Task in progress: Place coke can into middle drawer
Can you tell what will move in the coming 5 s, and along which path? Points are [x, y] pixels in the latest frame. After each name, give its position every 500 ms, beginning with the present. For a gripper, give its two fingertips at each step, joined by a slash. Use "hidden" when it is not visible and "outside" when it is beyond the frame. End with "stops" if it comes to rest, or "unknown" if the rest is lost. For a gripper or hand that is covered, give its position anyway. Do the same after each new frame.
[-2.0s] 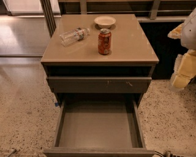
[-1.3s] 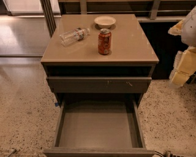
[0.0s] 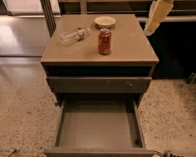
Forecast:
robot gripper: [148, 33]/[146, 0] [144, 33]/[142, 0] [128, 32]/[123, 0] [114, 34]/[108, 3] [112, 42]/[105, 12] [111, 41]/[104, 11] [108, 40]/[102, 7] [104, 45]/[98, 15] [100, 45]/[95, 23] [100, 42]/[96, 28] [100, 41]/[97, 31]

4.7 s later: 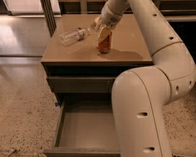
robot gripper: [100, 40]/[96, 30] [100, 41]/[97, 31] [100, 41]/[97, 32] [99, 40]/[97, 30] [101, 43]/[97, 25] [103, 46]/[97, 19] [105, 47]/[100, 17] [106, 46]/[102, 17] [104, 43]/[101, 23] [103, 40]/[101, 27] [104, 39]/[101, 26]

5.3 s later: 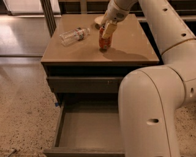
red coke can: [106, 37] [107, 32] [107, 40] [107, 54] [106, 59] [106, 63] [107, 74] [106, 87] [105, 97] [109, 100] [112, 104]
robot gripper: [104, 37]/[102, 24] [107, 33]/[104, 18] [109, 41]/[105, 24] [109, 55]/[105, 38] [109, 61]/[105, 44] [109, 65]/[105, 48] [110, 75]/[106, 60] [107, 89]/[104, 73] [104, 99]/[103, 83] [108, 102]/[106, 87] [111, 106]/[109, 92]

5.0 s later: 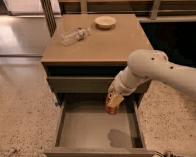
red coke can: [112, 104] [116, 112] [115, 117] [112, 119] [108, 121] [106, 125] [106, 126] [106, 131] [107, 133] stops
robot gripper: [111, 106]/[109, 92] [113, 114]/[112, 101] [113, 118]/[112, 105] [112, 120]/[111, 108] [109, 122]/[108, 110] [106, 127]/[106, 114] [105, 128]/[106, 115] [105, 133]/[105, 120] [104, 135]/[105, 122] stops

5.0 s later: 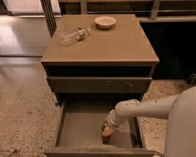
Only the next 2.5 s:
robot gripper: [104, 135]/[105, 122] [105, 134]/[107, 120] stops

